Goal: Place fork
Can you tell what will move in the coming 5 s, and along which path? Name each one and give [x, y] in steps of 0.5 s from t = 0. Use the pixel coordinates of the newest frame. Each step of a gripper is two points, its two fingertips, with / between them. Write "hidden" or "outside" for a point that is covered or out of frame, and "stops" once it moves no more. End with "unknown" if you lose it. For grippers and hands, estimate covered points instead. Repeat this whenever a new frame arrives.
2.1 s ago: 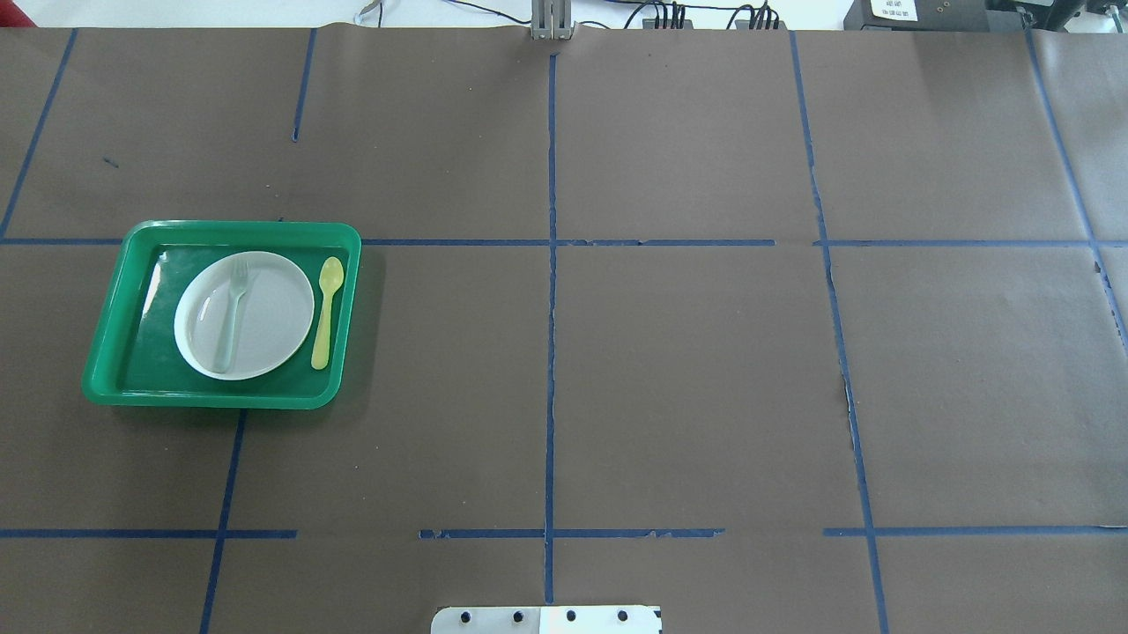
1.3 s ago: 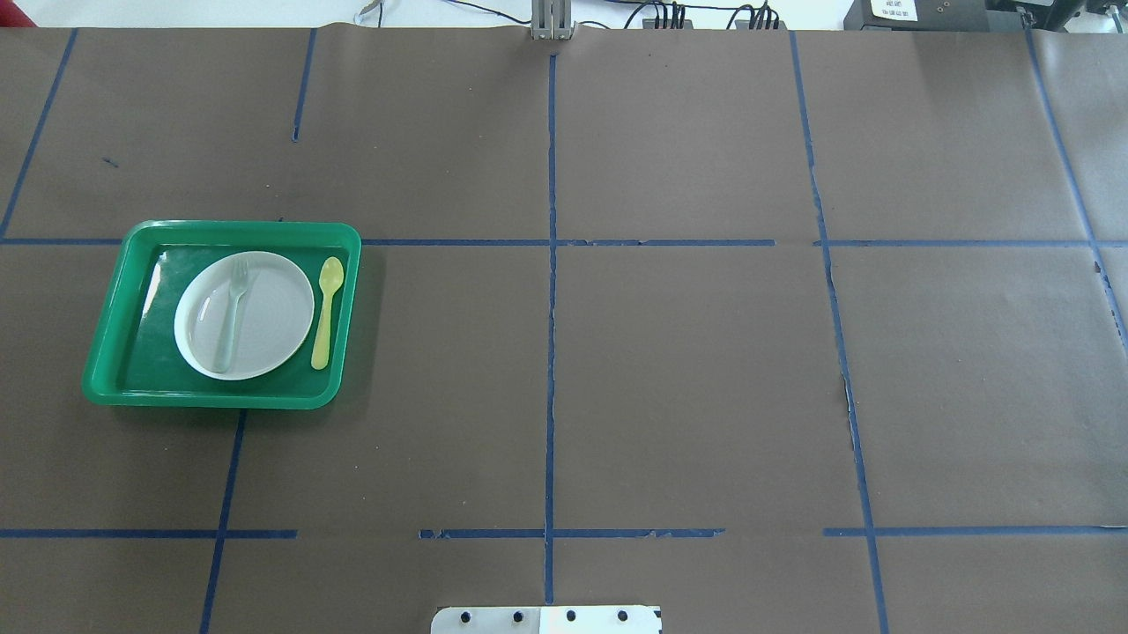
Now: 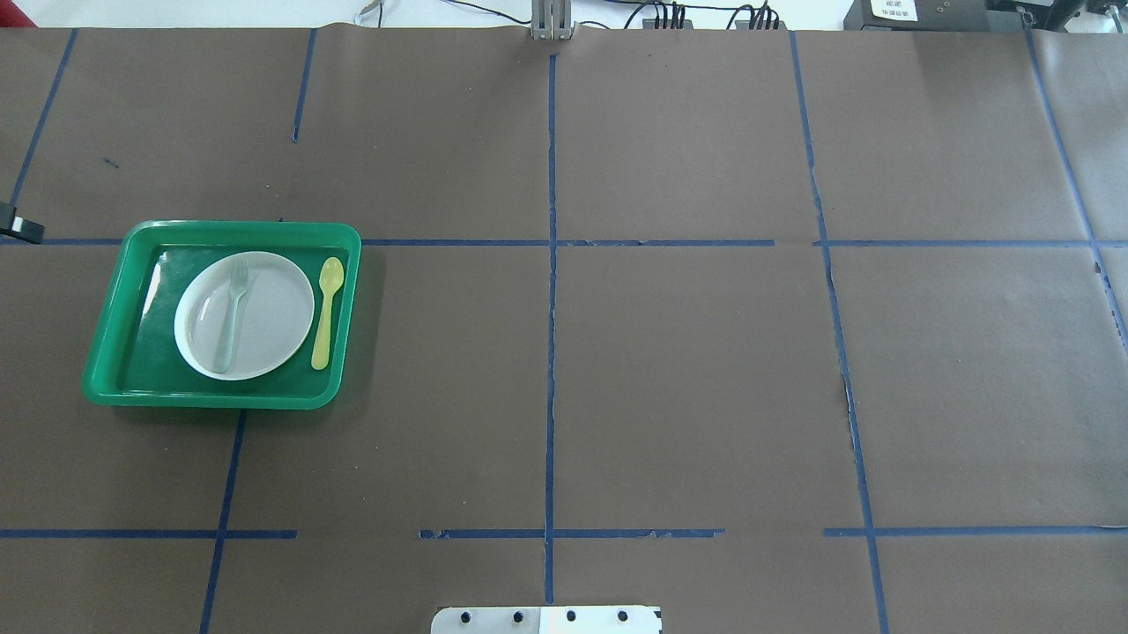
robot's left gripper: outside/[40, 237] [114, 250]/[174, 248] [174, 266]/[235, 266] [212, 289]/[268, 292] [206, 297]/[259, 300] [209, 299]/[254, 302] [211, 301]/[251, 303] [212, 302]/[249, 304] [215, 303]/[248, 305] stops

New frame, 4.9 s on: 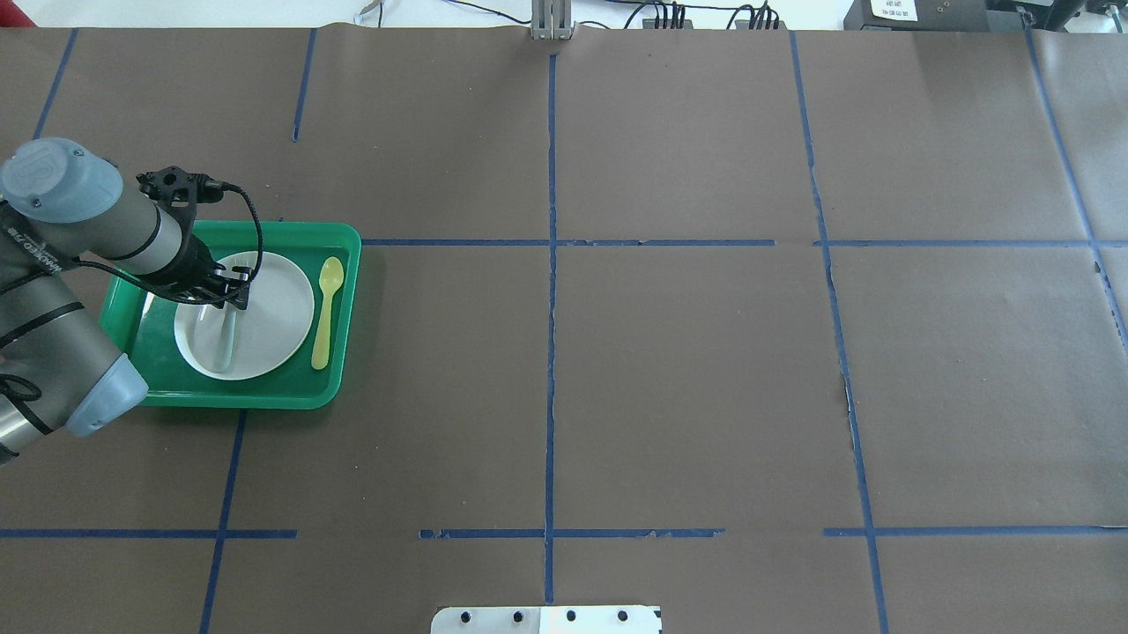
pale green plastic fork: [231, 315] [227, 315] [226, 311] [204, 292] [167, 287] [144, 301] [149, 305] stops
robot's left gripper: [221, 304]/[243, 305] [221, 306]/[237, 307] [226, 305]/[235, 306] [220, 292]/[230, 292] [161, 278]/[172, 278] [140, 294]/[151, 293] [143, 296]/[154, 296] [143, 297]/[154, 297] [142, 294]/[160, 293] [120, 263]/[141, 263] [35, 230]/[81, 231]

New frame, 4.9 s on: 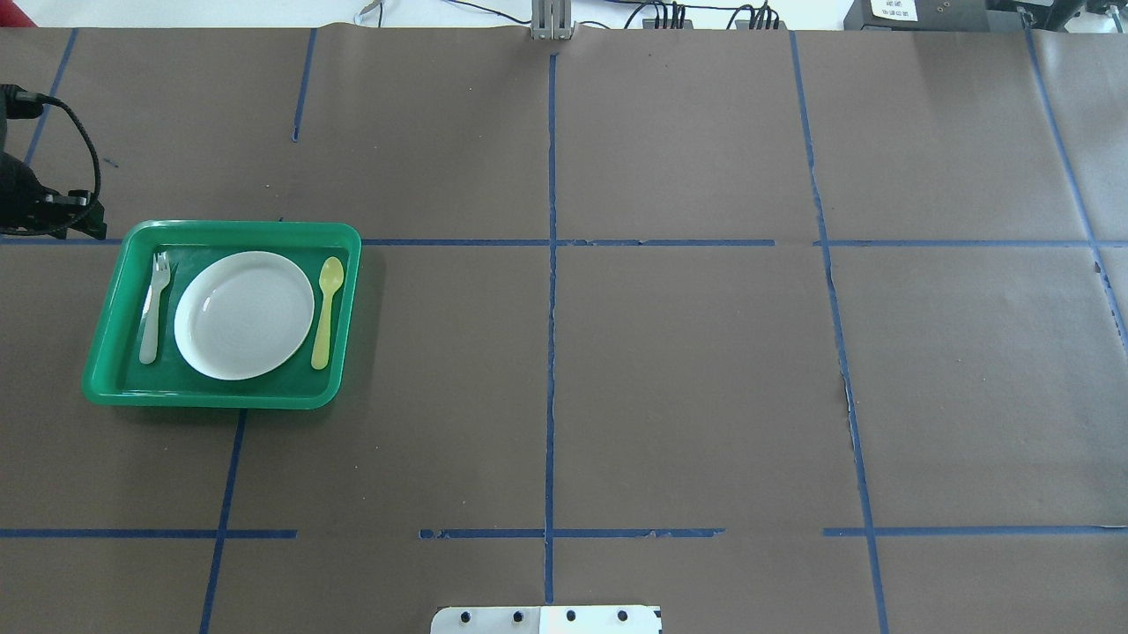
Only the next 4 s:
robot's left gripper: [62, 234]/[99, 234] outside/[18, 215] outside outside outside outside outside stops

